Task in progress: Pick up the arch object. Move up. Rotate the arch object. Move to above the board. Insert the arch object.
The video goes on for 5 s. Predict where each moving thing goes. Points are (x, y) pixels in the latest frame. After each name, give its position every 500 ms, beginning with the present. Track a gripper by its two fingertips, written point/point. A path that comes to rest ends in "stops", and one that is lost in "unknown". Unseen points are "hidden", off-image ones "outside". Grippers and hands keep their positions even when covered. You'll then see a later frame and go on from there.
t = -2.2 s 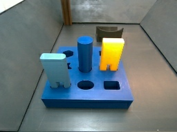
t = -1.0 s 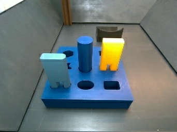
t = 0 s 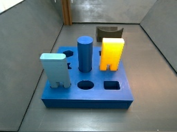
brown arch block: (66, 10) (66, 10) (66, 10) (66, 9) (65, 4) (69, 1) (74, 2) (77, 3) stops
gripper: (72, 3)/(58, 2) (68, 4)/(62, 4) (69, 3)/(62, 3) (69, 3)/(62, 3) outside outside outside outside outside outside outside

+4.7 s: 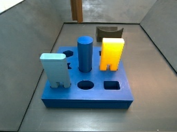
brown arch block: (77, 3) (77, 3) (77, 3) (77, 3) (77, 3) (77, 3) (77, 3) (76, 4) (76, 11) (77, 21) (77, 24)
gripper: outside outside outside outside outside outside outside outside outside (73, 13)/(81, 13) (74, 15)/(82, 15)

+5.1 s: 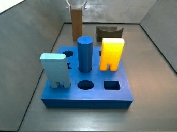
gripper: (74, 15)/(82, 15) (74, 15)/(82, 15) (68, 10)/(87, 9) (67, 1)/(86, 0) (67, 2)/outside (69, 3)/outside (72, 4)/outside (75, 4)/outside (79, 4)/outside (82, 3)/outside (84, 3)/outside

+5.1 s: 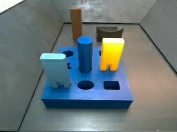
brown arch block: (77, 24) (77, 24) (77, 24) (77, 24) (78, 21) (78, 9) (78, 0) (80, 0) (82, 0) (88, 0) (96, 1)
gripper: (85, 2)/(69, 0) (86, 2)/(67, 1) (85, 6)/(67, 5) (86, 17)/(68, 17) (82, 16)/(74, 16) (83, 0)/(73, 1) outside outside outside outside outside

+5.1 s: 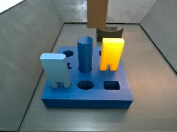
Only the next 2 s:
brown arch block: (98, 1) (103, 14) (109, 20) (108, 26) (109, 33)
gripper: outside outside (117, 12)/(104, 13) (115, 20)/(103, 20) (115, 27)/(103, 27)

